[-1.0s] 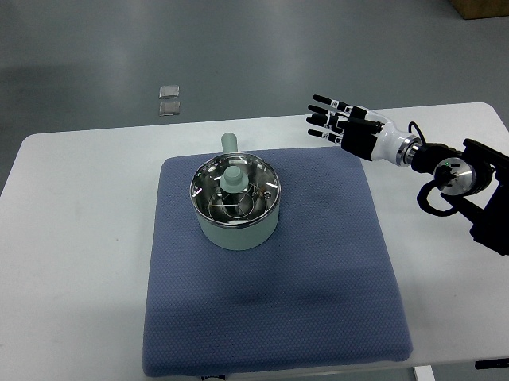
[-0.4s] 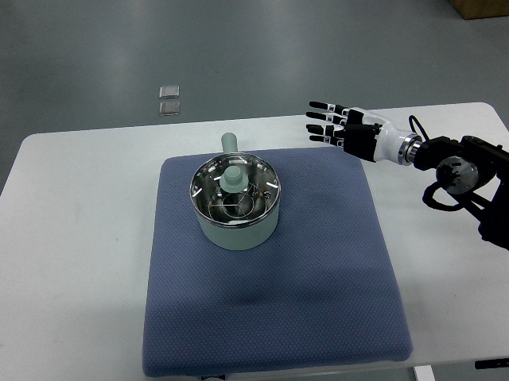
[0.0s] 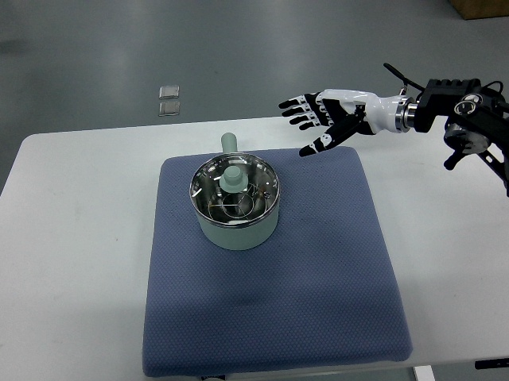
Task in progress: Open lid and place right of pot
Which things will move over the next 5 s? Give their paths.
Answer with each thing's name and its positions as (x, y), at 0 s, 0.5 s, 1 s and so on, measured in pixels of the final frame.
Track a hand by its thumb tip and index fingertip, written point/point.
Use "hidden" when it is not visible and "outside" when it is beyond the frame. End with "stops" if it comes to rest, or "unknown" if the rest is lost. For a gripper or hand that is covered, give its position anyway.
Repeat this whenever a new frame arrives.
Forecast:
glass lid with green knob: (235, 188) (235, 188) (235, 188) (235, 188) (235, 188) (235, 189) (236, 189) (242, 186) (243, 178) (278, 168) (320, 190)
white and black robot hand: (300, 153)/(279, 106) (289, 159)/(243, 112) (268, 174)/(211, 144) (252, 186)/(193, 161) (256, 181)/(209, 161) (251, 183)/(220, 172) (246, 180)/(224, 175) (252, 176)/(231, 171) (255, 167)/(233, 164) (291, 156)/(269, 151) (332, 179)/(312, 172)

